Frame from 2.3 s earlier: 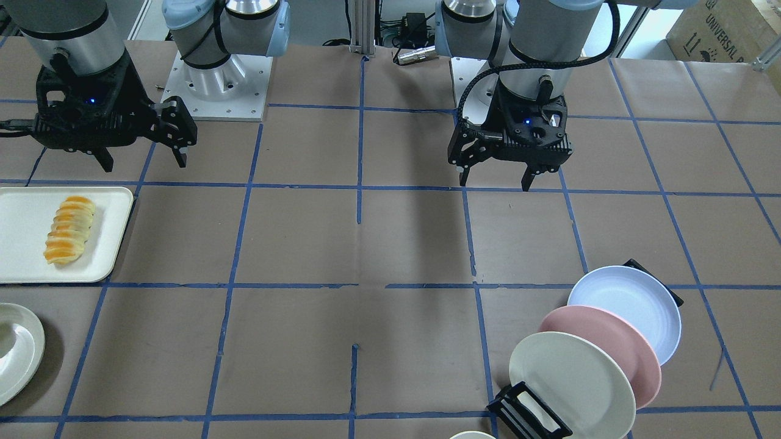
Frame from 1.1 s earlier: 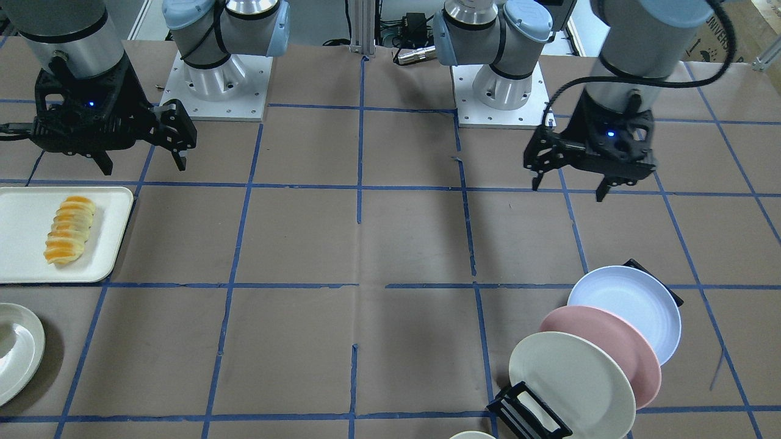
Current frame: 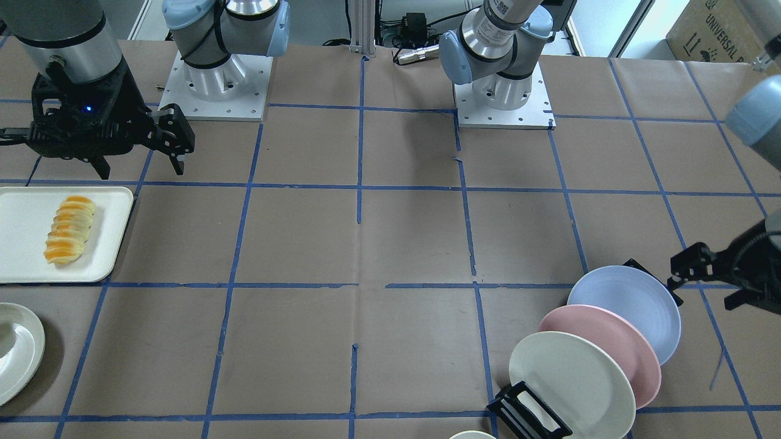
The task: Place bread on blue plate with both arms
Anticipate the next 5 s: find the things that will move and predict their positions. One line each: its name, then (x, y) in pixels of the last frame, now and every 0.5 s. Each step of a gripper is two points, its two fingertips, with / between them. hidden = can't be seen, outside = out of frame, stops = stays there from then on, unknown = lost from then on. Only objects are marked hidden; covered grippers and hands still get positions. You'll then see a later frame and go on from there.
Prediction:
blue plate: (625, 315) (625, 315) (625, 315) (625, 315) (625, 315) (621, 311) (620, 295) (610, 275) (553, 262) (496, 248) (416, 249)
robot's left gripper: (722, 301)/(669, 283) (717, 359)/(668, 342) (699, 368)/(653, 351) (688, 361)/(644, 346) (683, 355)/(642, 341) (669, 348)/(649, 342) (663, 335)/(661, 334) (673, 295)/(670, 295) (655, 251)/(652, 251) (561, 253)/(558, 253) (452, 246)/(450, 247)
robot's right gripper: (179, 172)/(111, 175) (180, 173)/(112, 177) (181, 174)/(114, 177) (182, 175)/(115, 179) (183, 174)/(117, 177) (179, 173)/(113, 180) (139, 186)/(76, 196) (85, 192)/(25, 201) (69, 191)/(17, 197) (85, 209)/(38, 214) (86, 220)/(39, 225)

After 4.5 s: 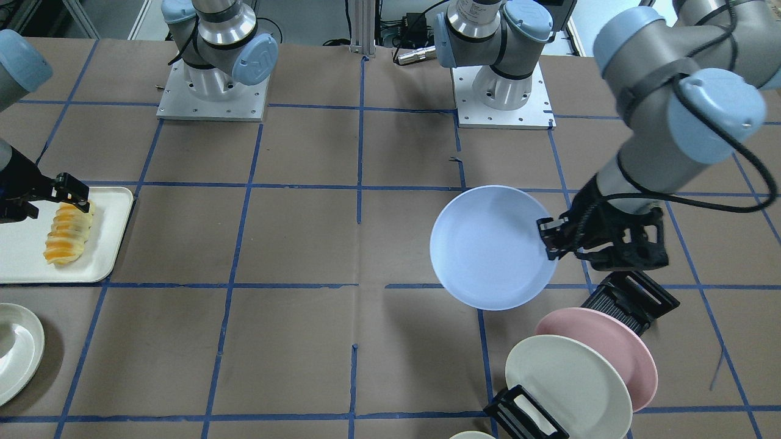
blue plate: (493, 248) (411, 249) (329, 250) (310, 252) (313, 254) stops
golden bread loaf: (70, 229) (70, 229) (70, 229) (66, 228) (62, 226) (58, 225) (109, 211) (175, 214) (243, 222) (285, 230) (302, 238)
robot's left gripper: (554, 254)/(551, 254) (446, 245)/(443, 245) (371, 247)/(369, 247) (359, 244)/(344, 246) (414, 260)/(365, 260) (498, 268)/(444, 260) (569, 225)/(510, 217) (590, 198)/(531, 191) (576, 184)/(520, 180) stops
robot's right gripper: (86, 209)/(38, 214) (86, 222)/(40, 226) (86, 231)/(40, 235) (88, 237)/(44, 241) (73, 238)/(61, 240) (58, 235)/(50, 236) (100, 221)/(94, 221) (195, 214)/(189, 214) (251, 223)/(246, 223) (294, 248)/(289, 248) (309, 254)/(304, 254)

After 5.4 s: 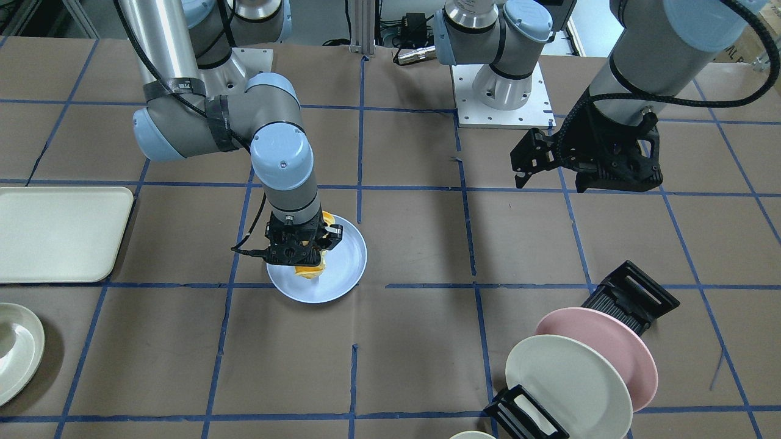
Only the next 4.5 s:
robot's left gripper: (574, 189)/(519, 184) (561, 211)/(507, 209) (483, 259)/(429, 256) (541, 234)/(486, 227) (566, 211)/(510, 204) (566, 208)/(509, 200) (575, 203)/(517, 196) (583, 199)/(523, 194) (577, 196)/(518, 190) (575, 194)/(516, 188)
robot's right gripper: (316, 252)/(304, 252) (331, 256)/(288, 254) (303, 277)/(255, 279) (277, 285)/(227, 289) (265, 272)/(214, 275) (214, 195)/(155, 198) (213, 122)/(152, 126) (206, 104)/(142, 107) stops

